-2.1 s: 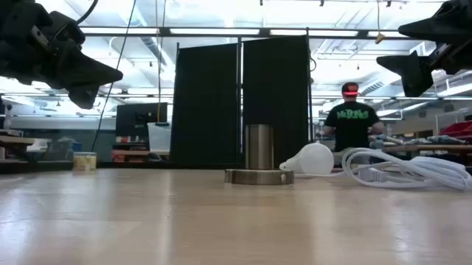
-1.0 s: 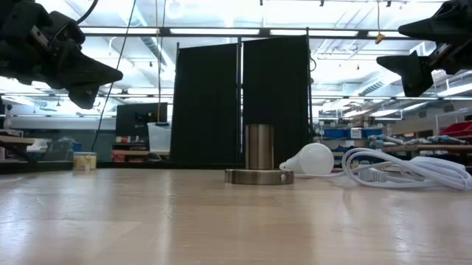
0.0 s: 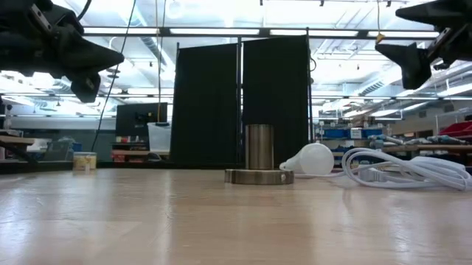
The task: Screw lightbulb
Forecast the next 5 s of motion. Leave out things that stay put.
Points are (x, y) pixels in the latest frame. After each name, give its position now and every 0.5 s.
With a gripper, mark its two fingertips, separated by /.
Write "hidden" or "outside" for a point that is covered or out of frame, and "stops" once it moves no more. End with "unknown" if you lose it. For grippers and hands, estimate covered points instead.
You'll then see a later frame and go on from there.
white light bulb: (310, 160) (310, 160) (310, 160) (310, 160) (310, 160) (310, 160) (310, 160) (310, 157) (308, 153) (307, 140) (309, 99)
robot's left gripper: (121, 65)/(121, 64) (124, 63)/(124, 63) (146, 56)/(144, 51) (180, 89)/(179, 83) (205, 127)/(207, 128) (224, 138)/(236, 139) (254, 154)/(276, 158) (257, 158)/(274, 163) (257, 161)/(269, 167) stops
robot's right gripper: (393, 16)/(374, 48) (381, 45)/(367, 71) (359, 34)/(349, 55) (333, 79)/(334, 89) (312, 125)/(320, 127) (302, 152)/(312, 151) (300, 173)/(310, 167) (298, 171)/(306, 166) (297, 171)/(304, 167) (301, 156)/(301, 152) (302, 98)/(300, 105)

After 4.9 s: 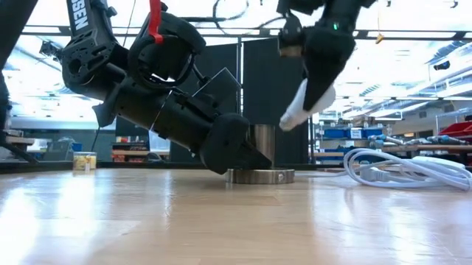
white light bulb: (309, 102) (307, 87) (304, 77) (299, 70) (294, 64) (287, 61) (280, 58) (274, 58) (271, 68) (267, 81) (265, 89)
robot's left gripper: (258, 165)/(270, 170) (256, 141)/(272, 148) (253, 105)/(268, 106) (254, 99)/(269, 100) (259, 85)/(275, 82) (247, 74)/(263, 73) (239, 116)/(251, 118) (239, 131)/(250, 129) (257, 158)/(271, 162) stops
robot's right gripper: (305, 108)/(303, 113) (299, 86)/(299, 100) (286, 72)/(288, 92) (283, 62)/(287, 88) (275, 63)/(282, 88) (257, 50)/(261, 76) (256, 52)/(257, 73) (260, 46)/(259, 64) (261, 71)/(257, 86) (253, 78)/(249, 92) (255, 94)/(249, 104)

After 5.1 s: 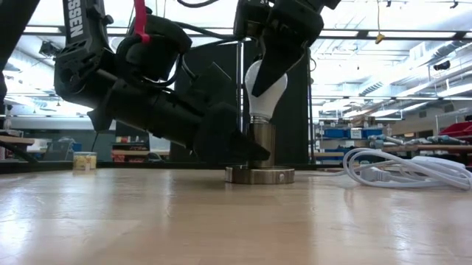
white light bulb: (265, 90) (265, 92) (260, 89) (242, 86) (243, 91) (244, 104) (244, 128) (243, 153) (245, 158) stops
brushed metal lamp base: (260, 158) (261, 152) (262, 144) (264, 139) (261, 148) (259, 155) (258, 156) stops
robot's left gripper: (259, 155)/(269, 158) (259, 149)/(270, 149) (261, 143)/(272, 142) (261, 139)/(273, 138) (260, 145)/(271, 145) (257, 153)/(267, 156) (254, 155)/(269, 160) (253, 153)/(265, 158) (227, 135)/(236, 135) (222, 133)/(236, 134) (230, 143)/(244, 142)
robot's right gripper: (256, 96)/(250, 105) (252, 99)/(251, 107) (246, 98)/(256, 108) (247, 113)/(259, 121) (263, 102)/(269, 114) (270, 98)/(273, 106) (262, 97)/(268, 106) (268, 100)/(274, 106) (282, 102)/(286, 106) (315, 109)/(320, 112) (303, 129)/(313, 131)

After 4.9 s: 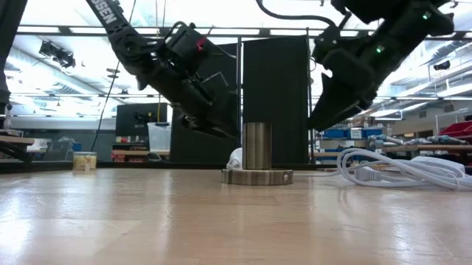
white light bulb: (245, 158) (246, 158) (253, 158) (258, 158) (261, 146) (276, 95) (290, 68) (295, 53) (299, 41) (301, 37) (300, 37)
robot's left gripper: (225, 141)/(239, 140) (234, 159)/(250, 163) (236, 168)/(250, 174) (244, 170)/(253, 175) (248, 163)/(253, 166) (259, 109)/(264, 108) (270, 94)/(272, 89) (275, 80)/(275, 72) (277, 73)/(276, 63) (279, 72)/(279, 61) (268, 61)/(268, 47)
robot's right gripper: (308, 129)/(317, 130) (298, 133)/(308, 133) (292, 128)/(302, 128) (291, 126)/(300, 127) (296, 123)/(303, 124) (317, 87)/(311, 83) (331, 65)/(309, 48) (308, 71)/(288, 46) (297, 61)/(278, 38) (289, 56)/(276, 40) (288, 54)/(277, 41)

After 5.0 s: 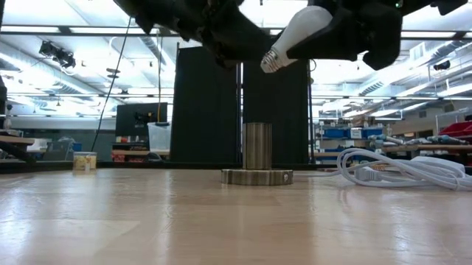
white light bulb: (300, 37) (298, 38) (298, 20) (281, 36) (269, 52) (264, 69) (260, 78) (261, 83) (262, 91) (263, 95) (265, 95)
robot's left gripper: (268, 61)/(268, 47) (232, 75)/(232, 70) (212, 95)/(217, 90) (214, 115)/(221, 109) (234, 140)/(243, 139) (247, 144)/(260, 147) (252, 148)/(263, 150) (252, 148)/(264, 150) (254, 143)/(266, 143) (256, 147)/(267, 149) (266, 155)/(275, 156)
robot's right gripper: (288, 54)/(277, 41) (284, 51)/(282, 47) (280, 28)/(281, 38) (273, 48)/(274, 58) (254, 61)/(250, 70) (259, 81)/(248, 87) (258, 94)/(248, 98) (258, 93)/(248, 98) (261, 111)/(251, 113) (261, 111)/(252, 114) (270, 114)/(260, 117)

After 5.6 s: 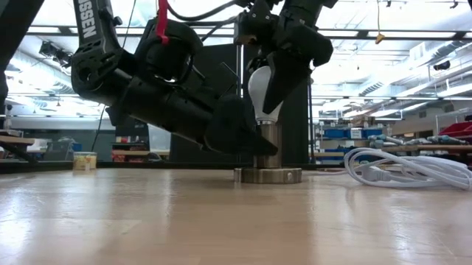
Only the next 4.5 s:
coiled white power cord: (407, 170) (408, 170) (409, 170) (409, 170) (408, 170) (410, 170) (414, 170) stops
robot's left gripper: (267, 153)/(276, 153) (268, 152)/(277, 152) (267, 153)/(276, 153) (267, 152)/(277, 151) (266, 153)/(276, 152) (268, 152)/(277, 153) (272, 152)/(279, 153) (272, 152)/(279, 153) (277, 148)/(285, 149) (276, 149)/(284, 150)
robot's right gripper: (266, 112)/(255, 113) (266, 118)/(255, 119) (266, 128)/(259, 129) (259, 123)/(270, 128) (281, 116)/(291, 120) (308, 99)/(287, 103) (298, 97)/(272, 100) (292, 87)/(270, 95) (294, 97)/(270, 102) (284, 106)/(261, 110)

